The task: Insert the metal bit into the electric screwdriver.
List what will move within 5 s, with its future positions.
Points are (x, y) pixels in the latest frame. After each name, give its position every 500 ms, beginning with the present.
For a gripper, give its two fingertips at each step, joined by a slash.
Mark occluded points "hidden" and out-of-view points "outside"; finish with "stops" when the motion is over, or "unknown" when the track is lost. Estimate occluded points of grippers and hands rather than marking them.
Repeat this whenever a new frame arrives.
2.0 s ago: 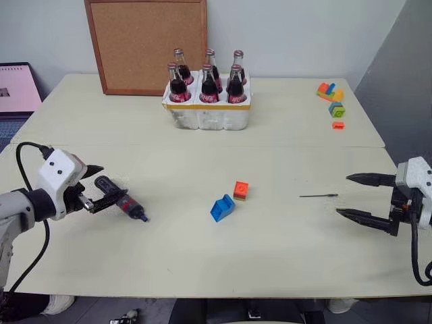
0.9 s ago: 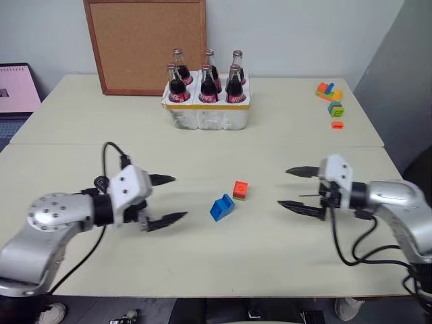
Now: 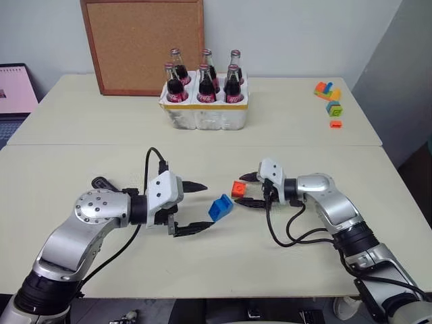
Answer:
orange and green toy block: (240, 190) (244, 183) (312, 166) (354, 157) hidden (354, 157) stops
blue toy block: (221, 208) (221, 208) (221, 208) (221, 208) (221, 208) (221, 208) (221, 208) (229, 203) (290, 175) (367, 177) (371, 184)
left gripper: (208, 188)/(215, 222) (217, 189)/(223, 225) (250, 172)/(259, 207) (258, 162)/(269, 197) (203, 168)/(213, 199) (185, 205)/(190, 240) (190, 206)/(194, 241) (198, 199)/(203, 234) (228, 178)/(236, 214) (268, 179)/(275, 218) (273, 178)/(279, 215)
right gripper: (239, 178)/(234, 200) (242, 176)/(240, 189) (311, 161)/(308, 172) (345, 152)/(338, 165) (300, 154)/(283, 181) (225, 189)/(225, 221) (213, 194)/(217, 224) (228, 195)/(229, 210) (291, 169)/(287, 180) (369, 173)/(360, 180) (379, 176)/(358, 177)

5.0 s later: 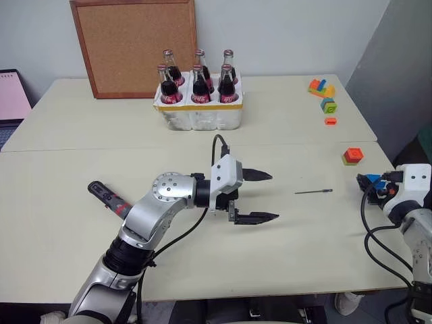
black electric screwdriver: (113, 203) (113, 203) (113, 203) (113, 203) (113, 203) (115, 202) (137, 193) (189, 173) (229, 163) (223, 169) (219, 172)
left gripper: (273, 178)/(279, 215) (214, 164)/(220, 198) (148, 192)/(134, 227) (144, 201)/(122, 232) (144, 205)/(121, 234) (140, 206)/(126, 225) (156, 192)/(150, 205) (202, 158)/(204, 170) (236, 138)/(246, 148) (227, 143)/(237, 153) (219, 148)/(230, 158)
right gripper: (379, 176)/(358, 177) (307, 160)/(290, 188) (257, 175)/(247, 211) (241, 185)/(232, 223) (238, 191)/(230, 232) (240, 192)/(233, 233) (247, 188)/(240, 228) (262, 176)/(253, 216) (275, 167)/(265, 206) (287, 173)/(280, 210) (284, 169)/(279, 207)

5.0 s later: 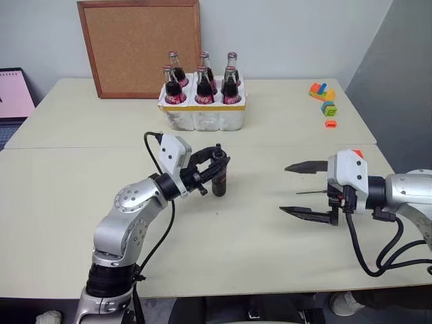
black electric screwdriver: (219, 172) (239, 163) (246, 167) (248, 167) (247, 167) (246, 167) (245, 167) (245, 169) (246, 177) (244, 179) (244, 179)
thin metal bit: (315, 193) (315, 193) (315, 193) (316, 193) (313, 185) (295, 149) (276, 112) (261, 98) (261, 109) (259, 118) (249, 126)
left gripper: (219, 148)/(230, 158) (242, 138)/(252, 148) (249, 144)/(260, 155) (251, 144)/(262, 155) (250, 144)/(262, 155) (249, 144)/(261, 154) (248, 144)/(260, 154) (249, 145)/(260, 156) (251, 153)/(261, 166) (247, 155)/(257, 170) (247, 155)/(257, 170)
right gripper: (284, 169)/(279, 207) (303, 159)/(294, 194) (311, 179)/(312, 208) (312, 183)/(317, 204) (315, 182)/(316, 189) (295, 149)/(294, 155) (275, 117)/(273, 122) (259, 104)/(257, 108) (258, 116)/(256, 120) (256, 124)/(254, 129) (246, 132)/(245, 136)

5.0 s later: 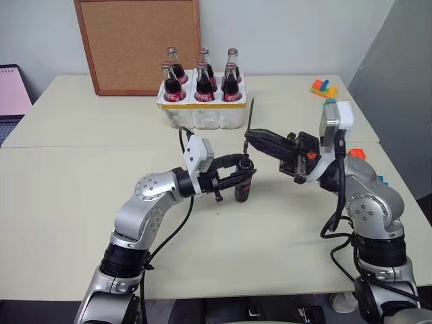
black electric screwdriver: (244, 179) (244, 179) (244, 179) (244, 179) (244, 180) (244, 180) (245, 180) (246, 180) (215, 151) (226, 163) (229, 166)
thin metal bit: (249, 126) (248, 133) (251, 132) (252, 132) (250, 143) (248, 137) (251, 144) (252, 144) (225, 132) (271, 173) (274, 179)
left gripper: (247, 155)/(257, 170) (247, 155)/(257, 170) (247, 156)/(257, 171) (246, 157)/(256, 171) (247, 157)/(257, 172) (248, 158)/(257, 173) (248, 159)/(258, 173) (249, 158)/(259, 173) (221, 138)/(228, 153) (239, 161)/(236, 175) (240, 159)/(239, 178)
right gripper: (246, 132)/(245, 136) (246, 137)/(245, 141) (248, 137)/(246, 141) (248, 137)/(247, 141) (248, 144)/(246, 149) (247, 144)/(246, 148) (249, 150)/(248, 155) (254, 141)/(251, 161) (296, 124)/(281, 157) (312, 143)/(300, 180) (314, 159)/(304, 194)

